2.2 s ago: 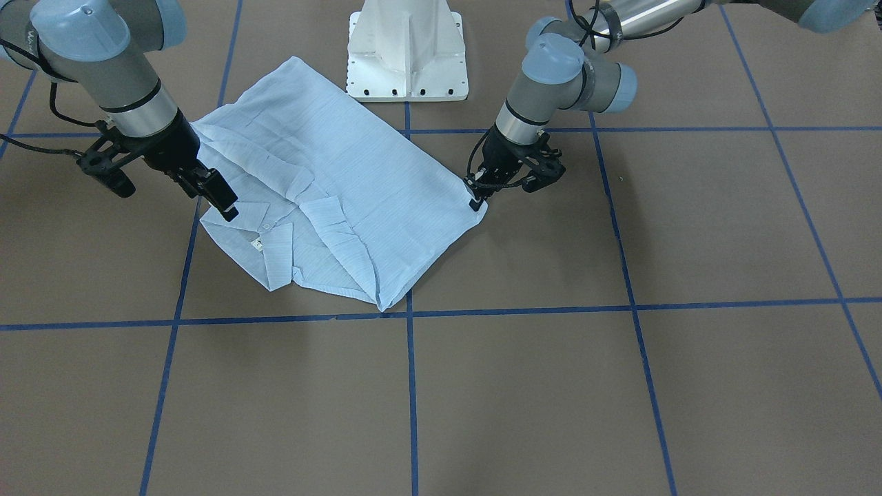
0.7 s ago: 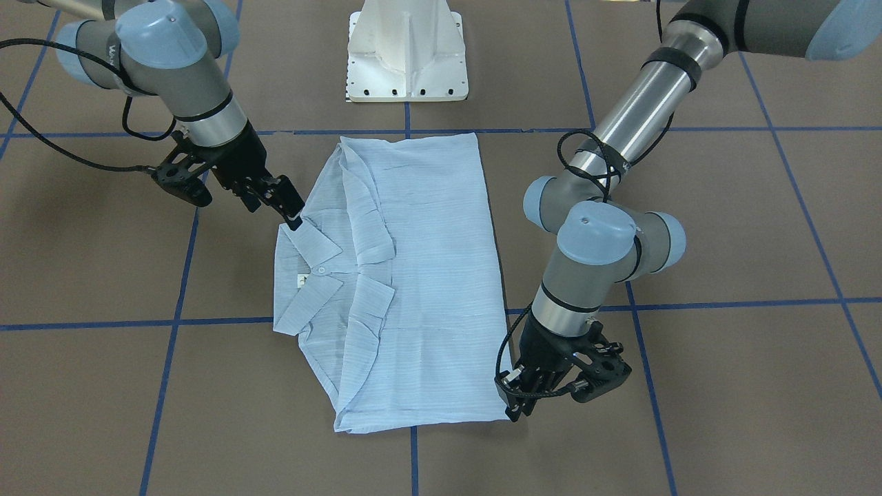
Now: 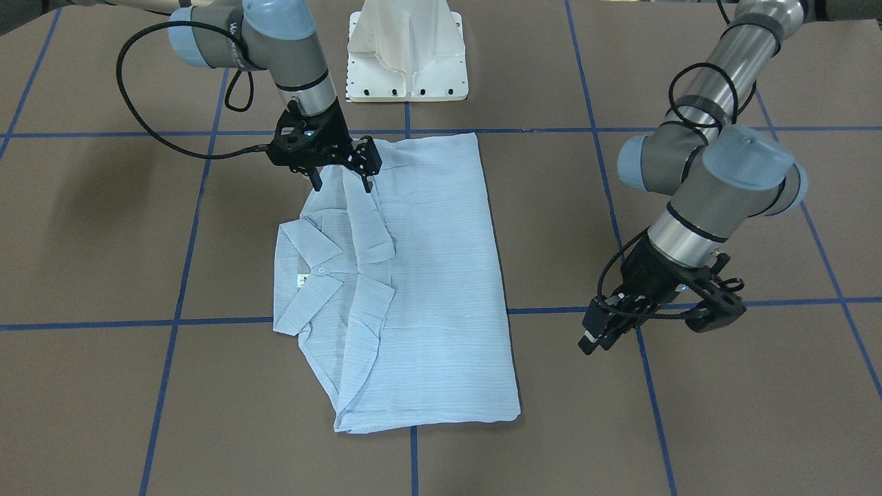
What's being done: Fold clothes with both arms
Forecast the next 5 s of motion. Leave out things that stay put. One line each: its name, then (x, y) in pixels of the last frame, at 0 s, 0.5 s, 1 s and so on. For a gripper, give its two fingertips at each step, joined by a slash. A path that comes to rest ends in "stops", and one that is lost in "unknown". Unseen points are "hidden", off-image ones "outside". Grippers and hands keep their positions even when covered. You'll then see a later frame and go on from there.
robot's left gripper: (600, 348)/(582, 352) (632, 316)/(616, 319) (638, 313)/(622, 316) (640, 312)/(624, 316) (640, 312)/(624, 315) (639, 311)/(623, 314) (633, 306)/(617, 309) stops
robot's right gripper: (368, 191)/(321, 190) (380, 177)/(335, 187) (379, 182)/(340, 198) (375, 181)/(339, 197) (373, 181)/(338, 198) (352, 188)/(315, 204) (302, 184)/(261, 199) (293, 184)/(250, 196) (326, 216)/(281, 228) (355, 277)/(307, 289) (317, 304)/(267, 318)

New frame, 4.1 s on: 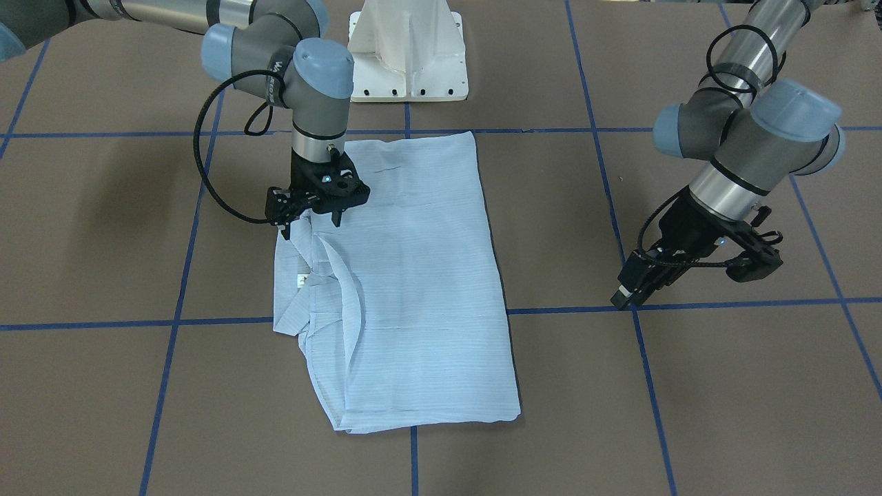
robot's right gripper: (335, 227)/(289, 239) (352, 286)/(304, 298) (309, 303)/(259, 317) (304, 271)/(250, 281) (342, 209)/(297, 198) (361, 179)/(337, 158) (354, 170)/(336, 144) (351, 169)/(334, 144) (352, 167)/(336, 144) (348, 164)/(342, 155) (346, 161)/(345, 161)

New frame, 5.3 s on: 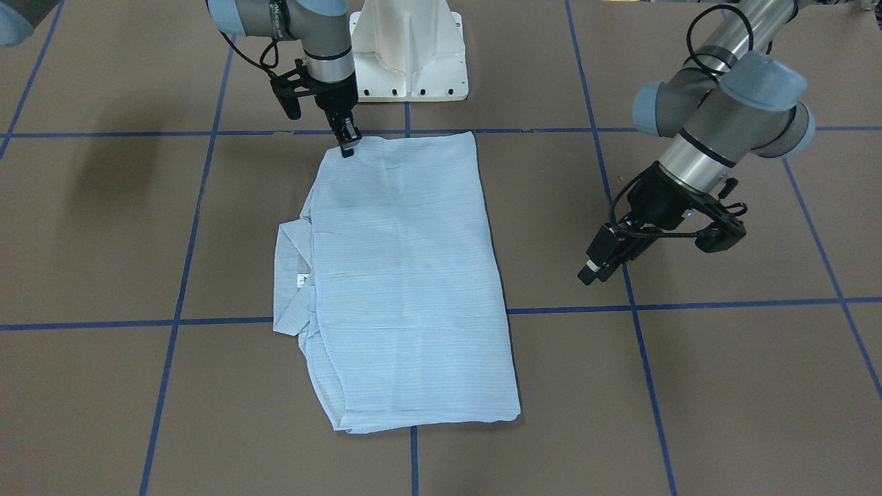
light blue shirt: (404, 287) (404, 285) (404, 284) (404, 284) (404, 284) (404, 284) (404, 284) (400, 273) (392, 249) (386, 239) (388, 266)
robot's left gripper: (597, 277)/(582, 280) (528, 192)/(518, 195) (490, 149)/(481, 154) (469, 139)/(458, 144) (473, 139)/(462, 145) (478, 140)/(467, 146) (475, 140)/(466, 146) (465, 139)/(465, 139) (455, 108)/(455, 108) (451, 108)/(451, 108) (467, 192)/(466, 192)
robot's right gripper: (347, 156)/(347, 155) (347, 150)/(347, 150) (347, 149)/(347, 148) (347, 149)/(347, 148) (348, 148)/(347, 148) (347, 148)/(347, 148) (348, 148)/(348, 147) (348, 146)/(348, 146) (342, 112)/(342, 111) (325, 113)/(325, 113) (327, 197)/(327, 196)

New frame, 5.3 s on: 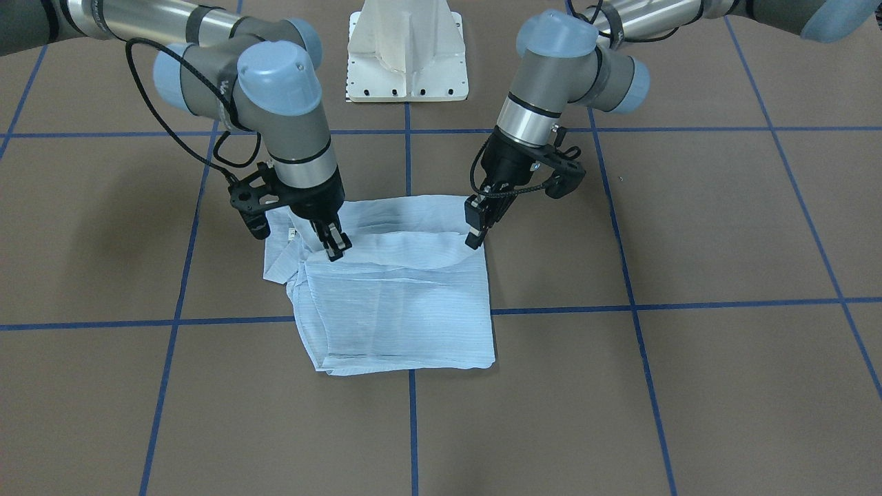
robot's left gripper: (472, 248)/(472, 248) (475, 313)/(475, 313) (489, 343)/(489, 343) (508, 350)/(497, 357) (526, 344)/(513, 348) (599, 328)/(573, 327) (727, 284)/(677, 271) (859, 247)/(802, 232) outside/(869, 195) outside outside
robot's right gripper: (336, 257)/(335, 257) (347, 322)/(347, 322) (347, 343)/(344, 339) (340, 368)/(315, 340) (301, 375)/(262, 344) (184, 371)/(134, 353) (53, 337)/outside outside outside outside outside

